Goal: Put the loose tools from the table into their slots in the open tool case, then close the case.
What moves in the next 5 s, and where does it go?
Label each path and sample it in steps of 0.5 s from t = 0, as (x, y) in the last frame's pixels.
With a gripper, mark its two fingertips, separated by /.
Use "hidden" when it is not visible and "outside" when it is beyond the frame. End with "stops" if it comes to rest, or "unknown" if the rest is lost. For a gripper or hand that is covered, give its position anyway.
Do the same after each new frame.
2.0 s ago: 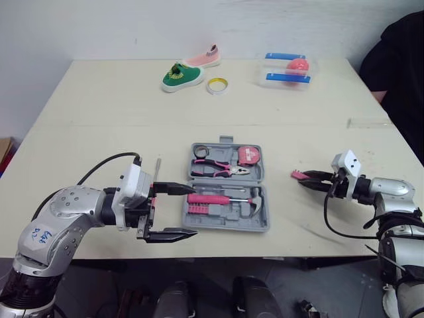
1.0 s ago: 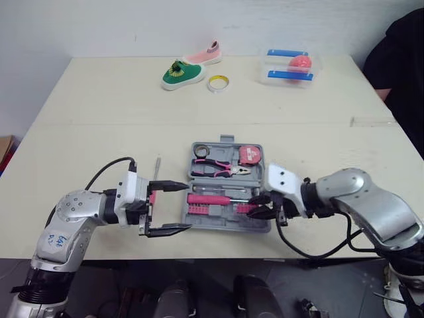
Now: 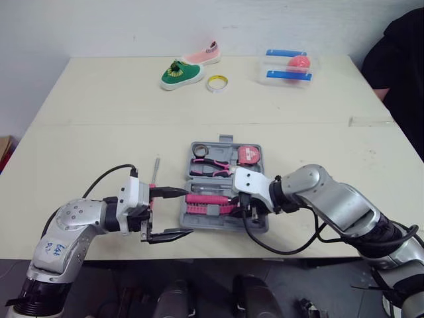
pink-handled screwdriver: (152, 191) (152, 191) (152, 191) (151, 191) (150, 191) (150, 191) (150, 191) (150, 191) (150, 191) (150, 191) (151, 177)
left gripper: (189, 192)/(193, 231) (187, 192)/(192, 230) (184, 192)/(189, 229) (185, 190)/(190, 226) (185, 190)/(191, 228) (176, 186)/(184, 222) (85, 168)/(111, 188) (7, 197)/(44, 202) (84, 182)/(115, 189) (130, 189)/(155, 192) (143, 184)/(157, 186)
right gripper: (230, 202)/(229, 215) (230, 202)/(229, 215) (239, 195)/(238, 217) (235, 199)/(235, 211) (233, 204)/(233, 209) (231, 203)/(232, 206) (301, 167)/(295, 187) (397, 176)/(372, 198) (334, 157)/(318, 189) (298, 151)/(287, 188) (294, 155)/(284, 192)

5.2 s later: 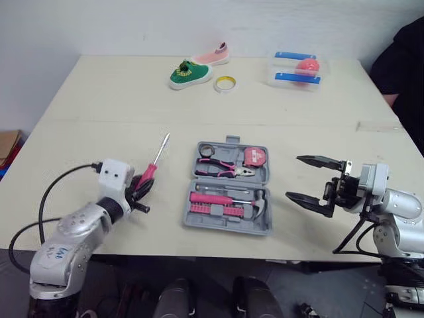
pink-handled screwdriver: (152, 167) (195, 196) (222, 215) (224, 219) (222, 220) (222, 220) (222, 221) (222, 221) (220, 222) (222, 222) (218, 222)
left gripper: (144, 175)/(154, 178) (183, 199)/(188, 204) (207, 212)/(211, 221) (211, 210)/(216, 226) (223, 202)/(223, 209) (223, 214)/(222, 218) (223, 216)/(223, 220) (224, 215)/(223, 219) (213, 208)/(212, 211) (177, 177)/(178, 180) (186, 180)/(186, 183)
right gripper: (296, 157)/(286, 193) (297, 163)/(288, 200) (298, 166)/(288, 203) (297, 165)/(287, 202) (297, 169)/(287, 205) (304, 178)/(294, 213) (309, 185)/(299, 218) (312, 188)/(301, 221) (308, 187)/(297, 212) (281, 191)/(279, 194) (263, 186)/(263, 189)

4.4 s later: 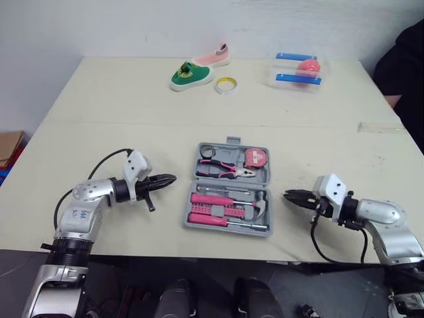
pink bit holder: (233, 211) (230, 212) (227, 213) (226, 216) (224, 219) (226, 220) (226, 218) (228, 217) (221, 199) (223, 206) hidden
pink-handled screwdriver: (223, 222) (219, 222) (216, 224) (214, 227) (212, 231) (215, 232) (214, 230) (216, 229) (209, 210) (211, 217) hidden
gray plastic tool case: (229, 188) (225, 189) (222, 190) (220, 193) (217, 195) (219, 195) (219, 194) (221, 192) (217, 168) (218, 183) (218, 198)
left gripper: (176, 176)/(176, 179) (184, 179)/(185, 183) (185, 179)/(187, 184) (170, 172)/(181, 181) (156, 164)/(175, 178) (166, 167)/(184, 175) (181, 168)/(190, 172) (187, 169)/(191, 171) (180, 146)/(184, 148) (178, 159)/(181, 164) (136, 173)/(147, 184)
right gripper: (285, 191)/(283, 195) (267, 187)/(266, 190) (259, 182)/(257, 186) (273, 175)/(266, 182) (288, 168)/(274, 178) (266, 169)/(252, 176) (253, 170)/(244, 176) (252, 167)/(248, 172) (252, 149)/(248, 152) (260, 163)/(254, 168) (288, 170)/(277, 190)

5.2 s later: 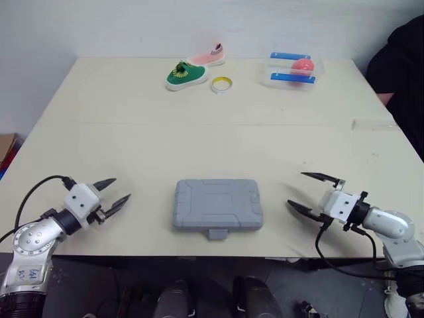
gray plastic tool case: (218, 205) (221, 205) (219, 204) (212, 191) (212, 186) (210, 186) (208, 186) (206, 185) (202, 186) (201, 187) (205, 187)
left gripper: (117, 179)/(131, 193) (160, 166)/(162, 170) (189, 170)/(190, 173) (178, 185)/(180, 190) (178, 170)/(179, 174) (205, 171)/(206, 174) (225, 178)/(226, 181) (221, 180)/(222, 183) (217, 180)/(218, 183) (202, 173)/(203, 176) (177, 160)/(178, 163)
right gripper: (301, 173)/(287, 201) (279, 225)/(277, 232) (253, 231)/(253, 235) (241, 197)/(241, 201) (257, 185)/(257, 188) (254, 188)/(253, 190) (239, 193)/(239, 196) (230, 194)/(229, 197) (225, 194)/(224, 197) (236, 194)/(236, 197) (267, 192)/(267, 196)

